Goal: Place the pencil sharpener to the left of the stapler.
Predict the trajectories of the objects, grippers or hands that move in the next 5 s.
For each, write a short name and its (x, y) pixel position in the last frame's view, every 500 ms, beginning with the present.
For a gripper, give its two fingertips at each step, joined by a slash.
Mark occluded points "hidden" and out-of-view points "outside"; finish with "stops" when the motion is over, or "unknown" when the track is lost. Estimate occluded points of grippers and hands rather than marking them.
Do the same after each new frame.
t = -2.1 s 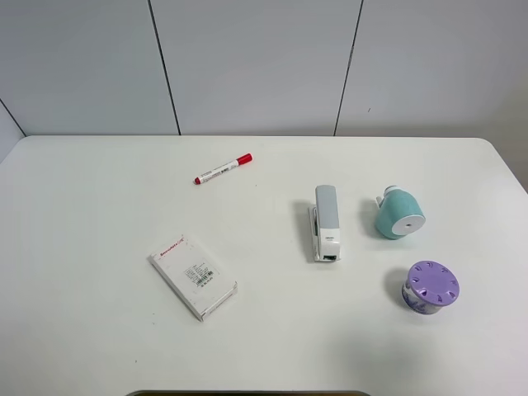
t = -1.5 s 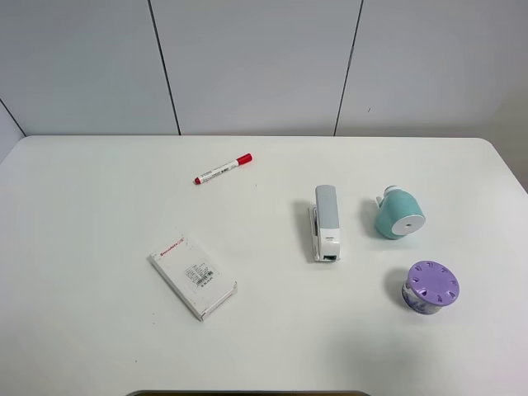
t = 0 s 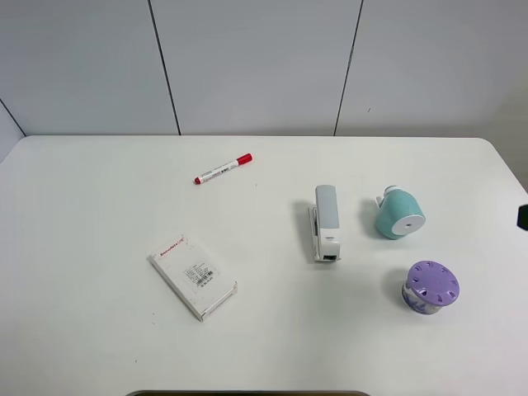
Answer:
black robot gripper: outside outside outside (398, 150)/(456, 156) (383, 167)/(443, 174) (380, 183)/(438, 188) (380, 190)/(437, 194) (382, 192)/(439, 192) (382, 196)/(438, 194) (382, 202)/(435, 198) (376, 216)/(427, 212)

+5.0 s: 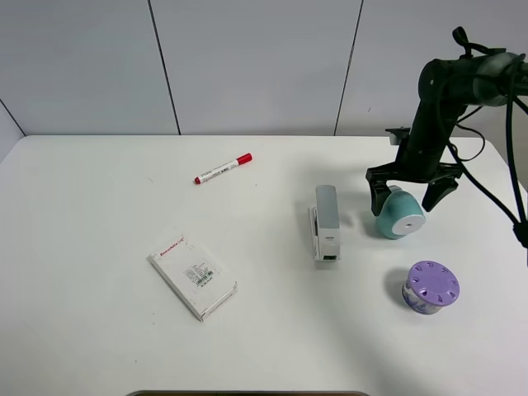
teal pencil sharpener: (399, 213) (399, 213) (400, 213) (400, 211) (402, 201) (404, 173) (370, 171) (305, 193) (269, 211) (264, 223) (260, 228)
black robot gripper: (376, 216)/(427, 212) (372, 228)/(423, 220) (375, 229)/(421, 219) (378, 227)/(420, 216) (379, 219)/(423, 206) (380, 189)/(428, 177) (346, 188)/(393, 174) (284, 215)/(325, 195) (251, 235)/(287, 212) (248, 246)/(282, 223) (245, 251)/(279, 228)

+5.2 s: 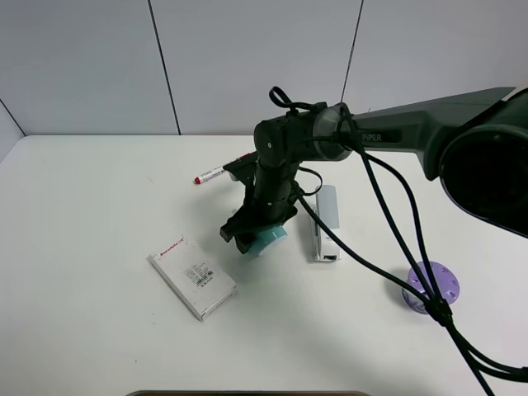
black robot gripper: (243, 253)/(277, 231) (242, 252)/(276, 229) (237, 252)/(277, 226) (236, 232)/(278, 207) outside outside outside outside outside outside outside

